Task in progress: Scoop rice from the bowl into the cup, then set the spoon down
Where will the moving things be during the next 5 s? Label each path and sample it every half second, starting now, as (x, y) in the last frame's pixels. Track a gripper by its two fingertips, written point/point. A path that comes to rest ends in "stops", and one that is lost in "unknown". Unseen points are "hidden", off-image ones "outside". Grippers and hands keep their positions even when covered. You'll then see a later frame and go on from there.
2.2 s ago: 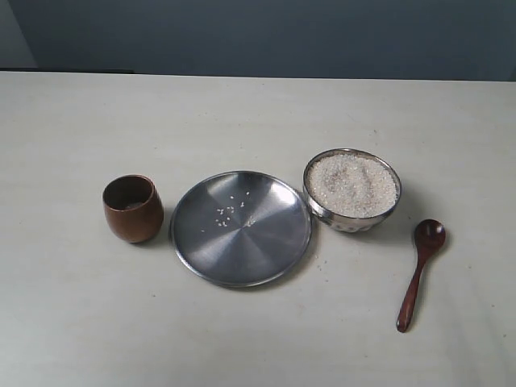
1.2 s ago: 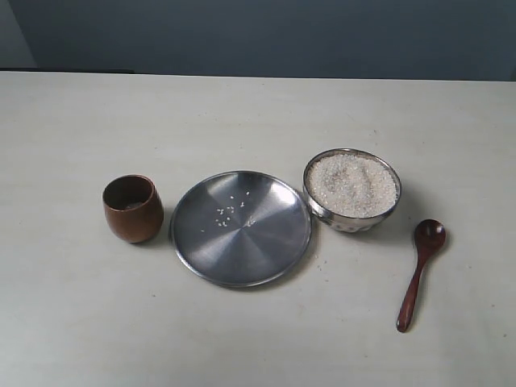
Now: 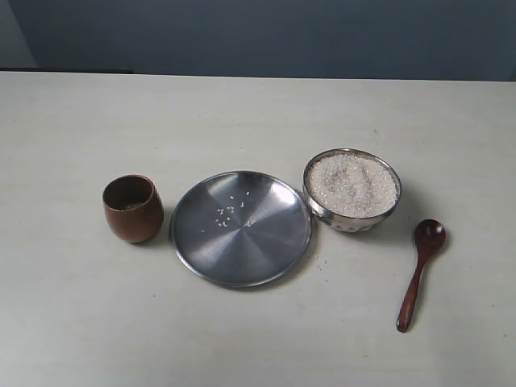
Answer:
dark red wooden spoon: (421, 273) (421, 273) (421, 273) (421, 273) (421, 273) (424, 274) (440, 276) (445, 277) (445, 277) (445, 277) (456, 255)
robot's right gripper: outside outside (443, 268)/(443, 268) (396, 287)/(423, 291) (395, 296)/(421, 299) (399, 293)/(426, 293) (440, 299)/(463, 298) (451, 308)/(476, 309) (453, 319)/(478, 319) (453, 324)/(476, 323) (463, 307)/(478, 305)

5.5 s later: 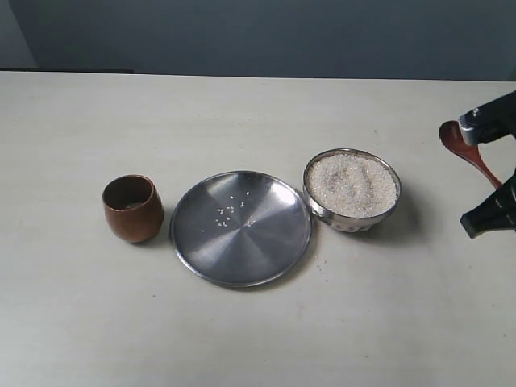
dark red wooden spoon: (484, 169) (423, 163) (400, 182) (395, 190) (389, 197) (383, 205) (378, 208) (375, 204) (376, 205) (361, 192) (328, 177)
robot's right gripper: (514, 229)/outside (455, 184)/(464, 170) (441, 200)/(448, 186) (437, 212)/(443, 199) (433, 230)/(441, 217) (424, 243)/(433, 231) (417, 245)/(427, 234) (413, 246)/(424, 236) (409, 247)/(421, 238) (396, 257)/(409, 249) (351, 218)/(365, 211)

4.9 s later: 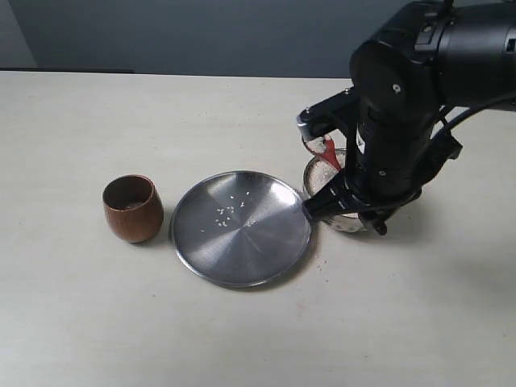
dark red wooden spoon: (345, 180) (262, 167) (197, 164) (177, 183) (167, 192) (164, 194) hidden hidden hidden hidden hidden
robot's right gripper: (366, 224)/(379, 218) (284, 208)/(297, 200) (224, 203)/(235, 193) (209, 210)/(218, 198) (201, 223)/(209, 209) (197, 222)/(205, 208) (198, 221)/(206, 208) (218, 215)/(225, 202) (215, 207)/(220, 192) stops

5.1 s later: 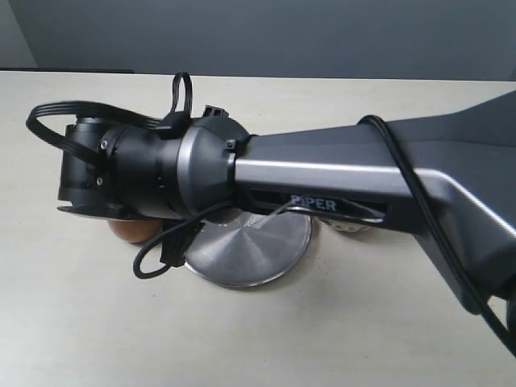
dark red wooden spoon: hidden hidden hidden hidden hidden (177, 169) (175, 172) (174, 172) (167, 171) (168, 164) (175, 168)
robot's right gripper: (218, 201)/(222, 187) (218, 204)/(222, 190) (241, 209)/(245, 195) (243, 204)/(247, 190) (236, 202)/(239, 188) (230, 194)/(232, 179) (230, 194)/(231, 179) (229, 185)/(229, 170) (219, 181)/(217, 166) (221, 176)/(220, 161) (227, 178)/(227, 163)

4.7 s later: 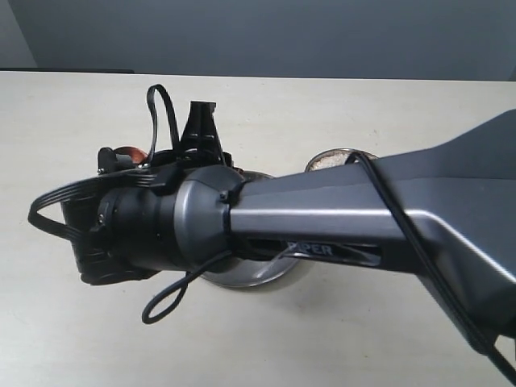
dark red wooden spoon: (174, 165) (175, 169) (176, 170) (177, 168) (185, 161) (211, 194) (233, 221) (237, 222) stops
robot's right gripper: (227, 181)/(227, 166) (229, 181)/(229, 167) (232, 186)/(232, 171) (231, 182)/(232, 167) (235, 183)/(238, 169) (264, 229)/(274, 219) (261, 263)/(271, 253) (266, 254)/(277, 244) (267, 210)/(295, 184) (321, 98)/(362, 76) (425, 17)/(477, 0)

